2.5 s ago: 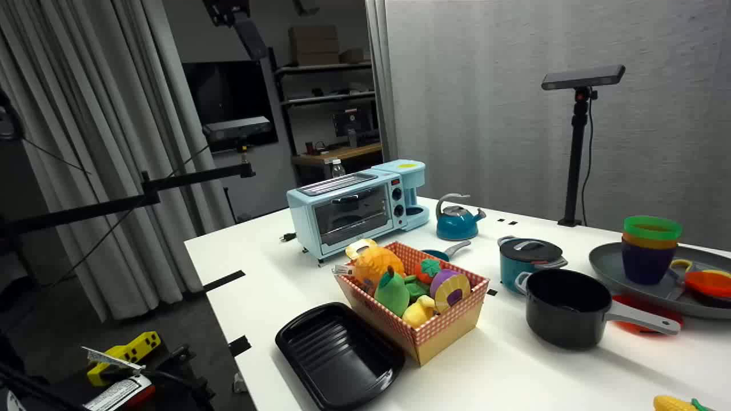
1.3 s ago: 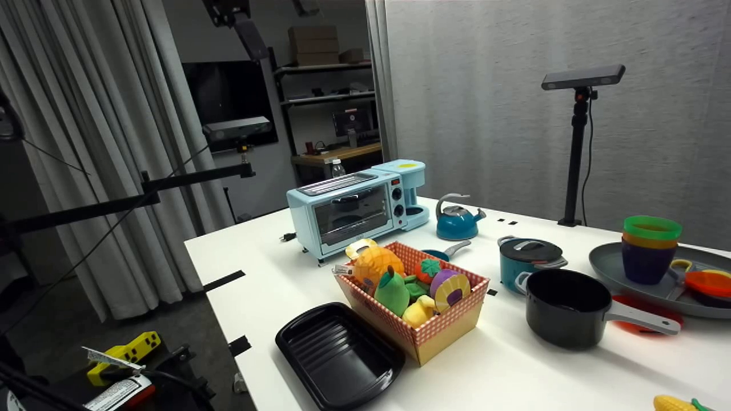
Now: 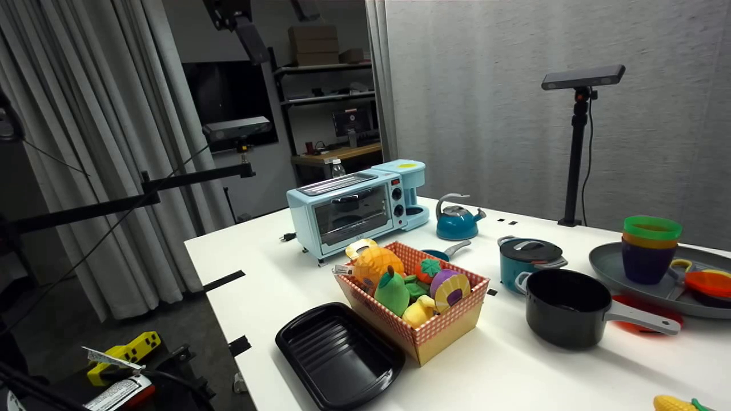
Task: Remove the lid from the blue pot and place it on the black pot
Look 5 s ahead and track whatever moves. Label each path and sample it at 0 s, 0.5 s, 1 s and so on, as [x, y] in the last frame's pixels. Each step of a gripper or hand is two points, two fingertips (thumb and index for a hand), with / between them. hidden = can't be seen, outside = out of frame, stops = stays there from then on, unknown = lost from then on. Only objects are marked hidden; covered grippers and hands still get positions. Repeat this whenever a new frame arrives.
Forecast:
black robot gripper: [260, 62]/[310, 19] [255, 68]/[296, 29] [254, 70]/[294, 30] stops
human hand: outside [27, 265]/[23, 276] [11, 265]/[7, 277] outside outside outside [8, 265]/[5, 276] outside outside outside outside

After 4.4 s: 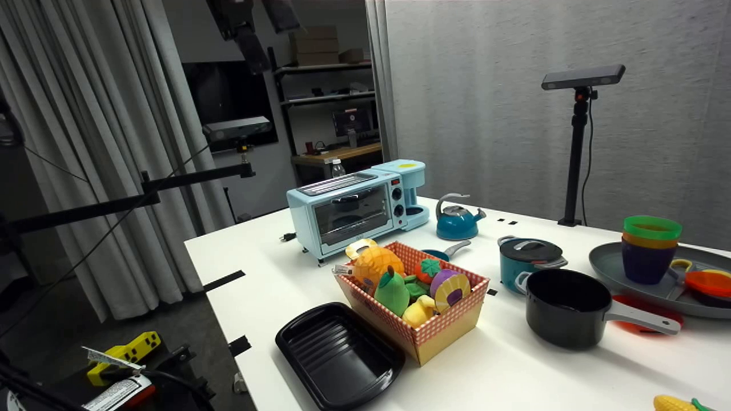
black robot gripper: [259, 71]/[289, 31] [259, 71]/[289, 31] [259, 74]/[288, 35] [259, 76]/[286, 37] [258, 77]/[285, 37] [254, 82]/[279, 44] [259, 85]/[285, 49] [326, 81]/[367, 50] [383, 96]/[431, 69] [428, 113]/[478, 89] [430, 116]/[480, 94]

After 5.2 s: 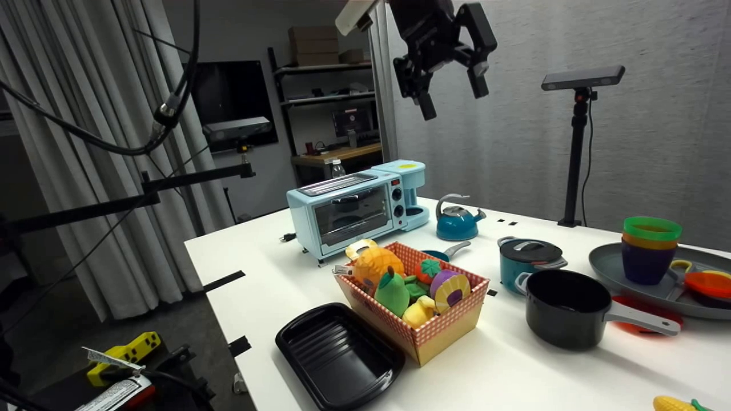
glass pot lid with grey handle: [531, 250] [531, 250] [531, 250] [531, 250] [531, 250] [531, 250] [531, 250] [531, 250] [531, 250] [534, 249] [548, 244]
black robot gripper: [431, 118]/[481, 96] [453, 184]/[499, 176] [477, 201]/[517, 200] [480, 204]/[521, 203] [483, 215]/[523, 219] [492, 225]/[530, 234] [503, 232]/[539, 244] [504, 234]/[540, 245] [511, 250]/[538, 253] [525, 245]/[536, 247] [537, 240]/[545, 242]
human hand: outside outside [26, 168]/[40, 172] [42, 165]/[56, 169] [19, 174]/[33, 179] outside outside outside outside outside outside

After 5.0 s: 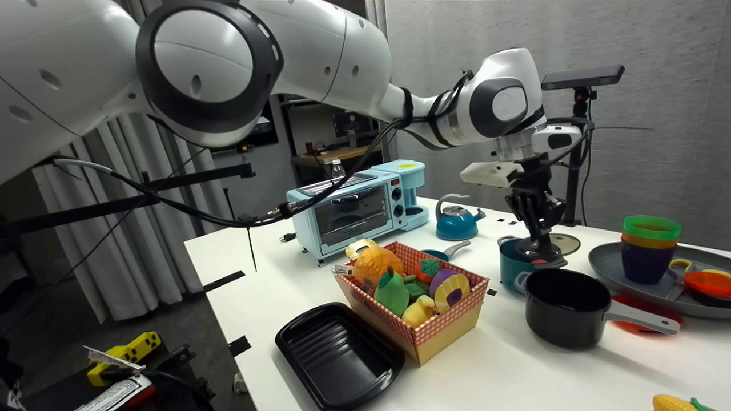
glass pot lid with grey handle: [548, 244] [569, 237] [570, 248] [570, 261] [567, 274] [562, 286] [555, 285] [548, 281] stops
black robot gripper: [537, 240]/[545, 242] [555, 234]/[564, 237] [556, 245]/[565, 247] [556, 257]/[565, 259] [553, 269]/[562, 271] [546, 280]/[557, 283] [539, 275]/[561, 282] [531, 265]/[574, 280] [533, 252]/[578, 269] [513, 200]/[560, 208] [467, 174]/[509, 176]
human hand: outside outside outside outside outside [41, 169]/[56, 172] [47, 165]/[62, 169] [32, 169]/[47, 173] [2, 183]/[11, 187] outside outside

